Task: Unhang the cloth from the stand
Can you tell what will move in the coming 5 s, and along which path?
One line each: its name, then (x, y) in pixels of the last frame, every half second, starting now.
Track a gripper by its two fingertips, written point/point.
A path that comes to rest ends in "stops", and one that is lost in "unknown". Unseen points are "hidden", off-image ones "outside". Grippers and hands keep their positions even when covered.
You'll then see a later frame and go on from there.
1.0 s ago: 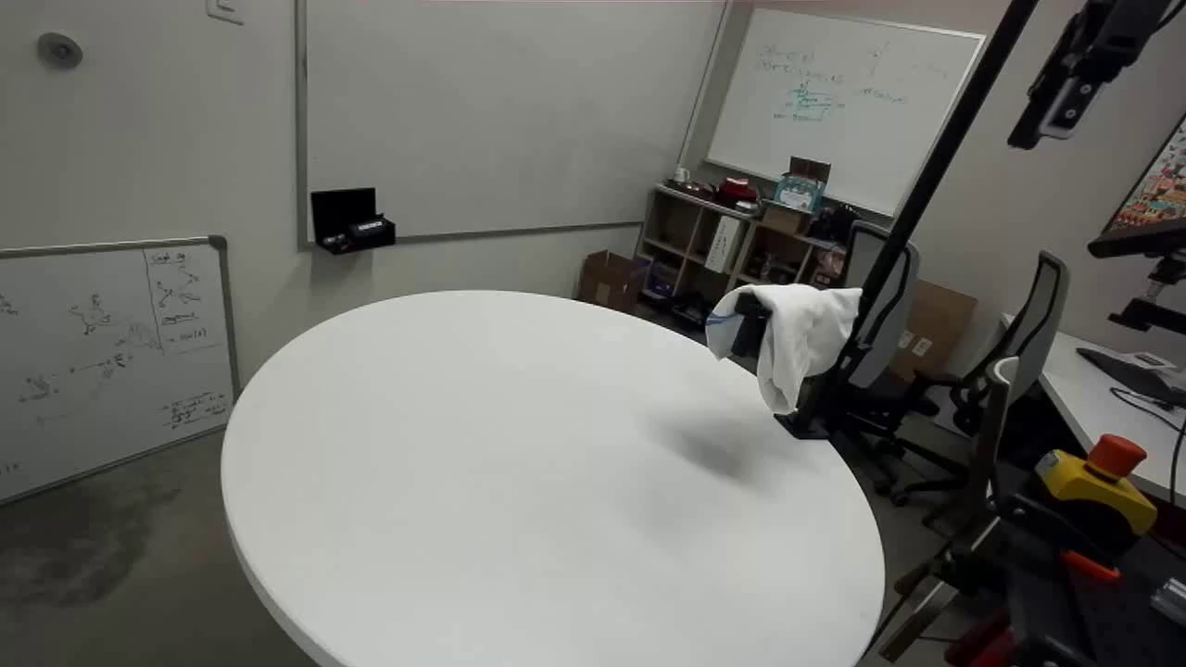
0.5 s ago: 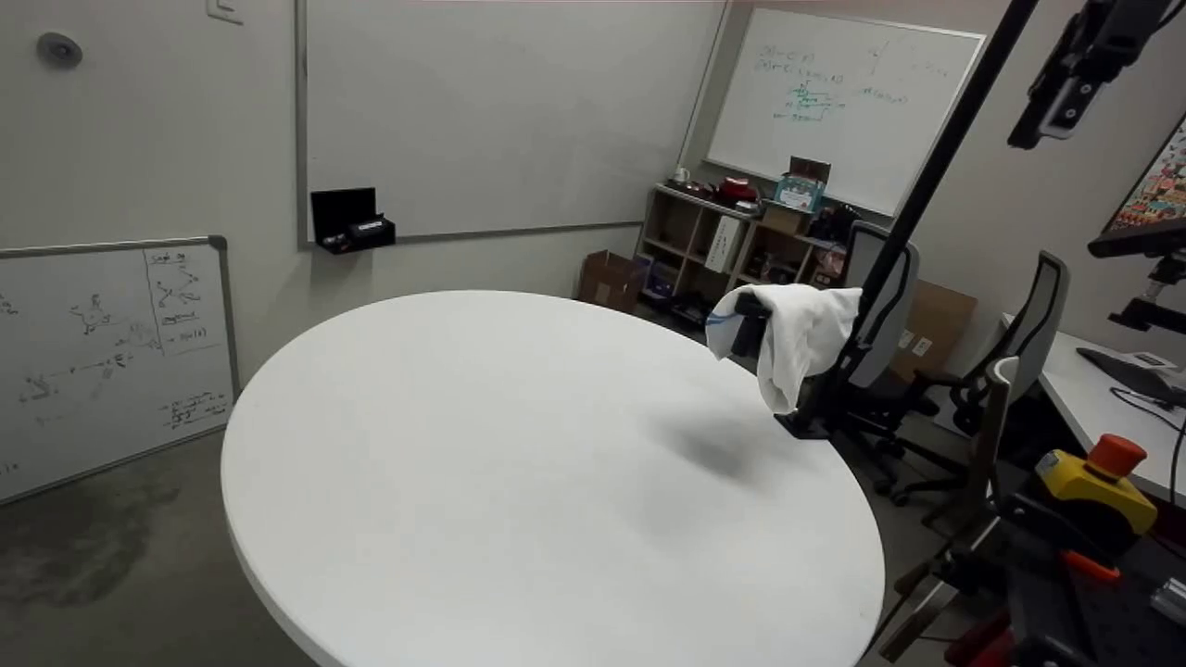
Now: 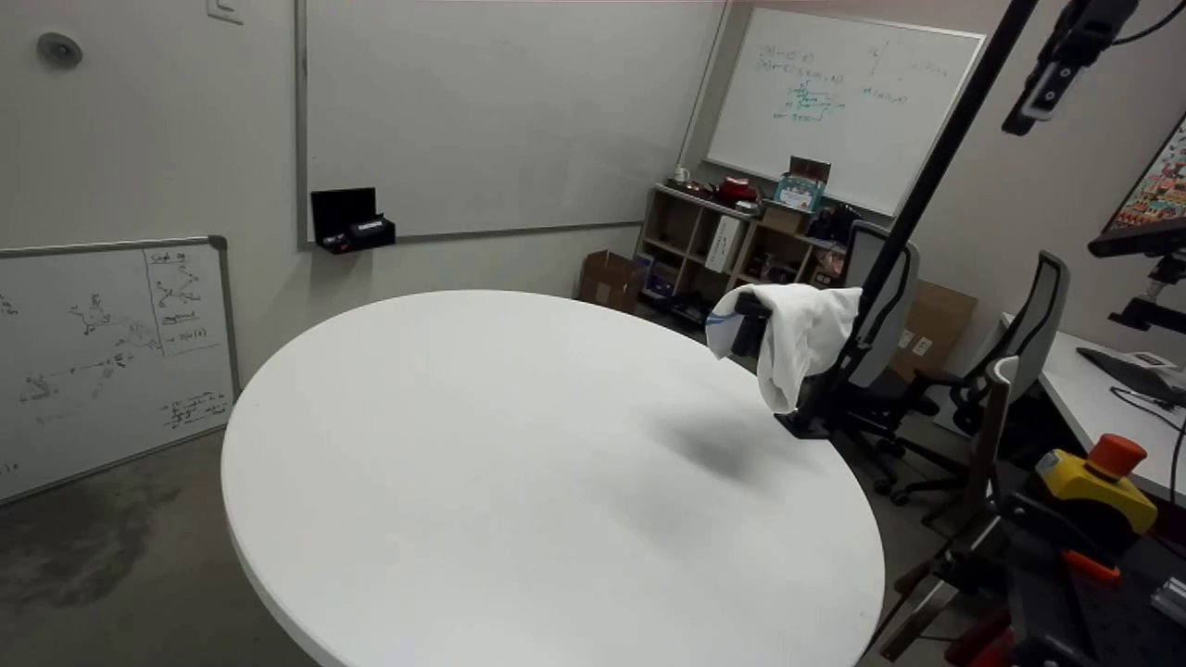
gripper: (1011, 132)/(1029, 120) (954, 135)/(945, 125) (881, 182)/(856, 177) (838, 224)/(807, 220) (821, 249)/(786, 246) (811, 257)/(774, 253) (809, 269)/(772, 266) (808, 281)/(771, 280) (806, 294)/(771, 293) (799, 300)/(779, 300) (794, 299)/(788, 299)

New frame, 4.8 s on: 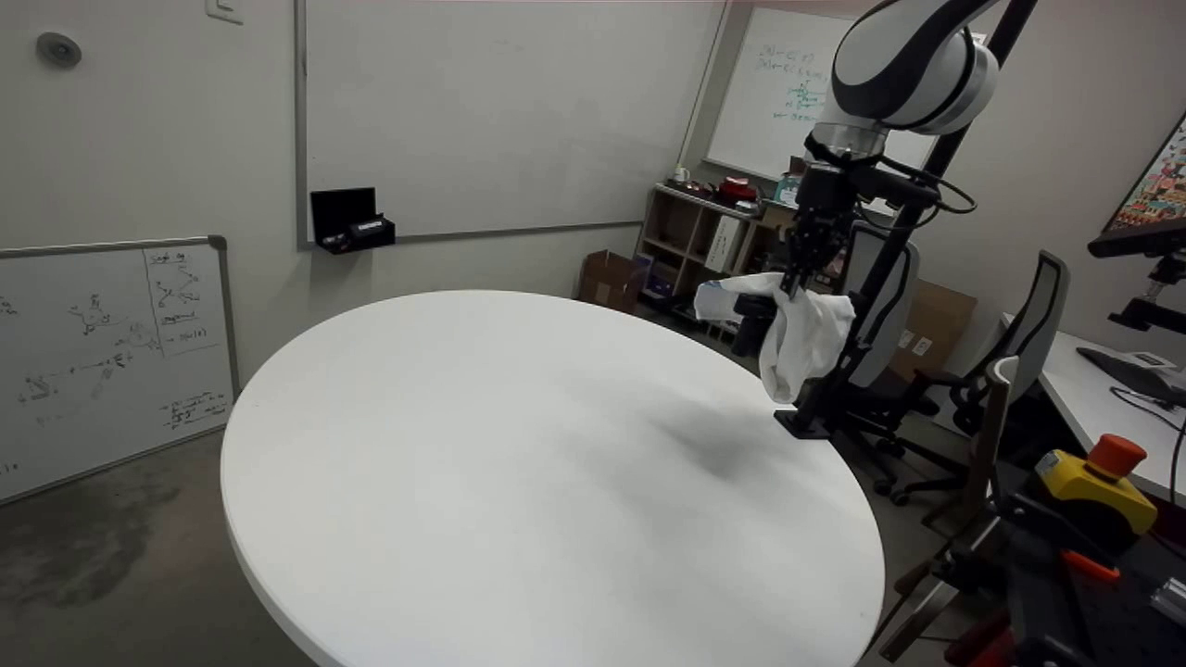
white cloth with blue stripes: (784, 328) (780, 316) (778, 250) (797, 288) (816, 325) (773, 372) (726, 412) (708, 444) (712, 465) (698, 483) (688, 487)
gripper: (794, 299)/(787, 299) (791, 291)/(785, 290) (800, 218)/(794, 215) (832, 200)/(829, 196) (840, 260)/(839, 258) (791, 324)/(790, 325) (744, 372)/(742, 375) (725, 401)/(723, 406) (725, 416)/(723, 422) (735, 425)/(731, 443) (737, 400)/(727, 433)

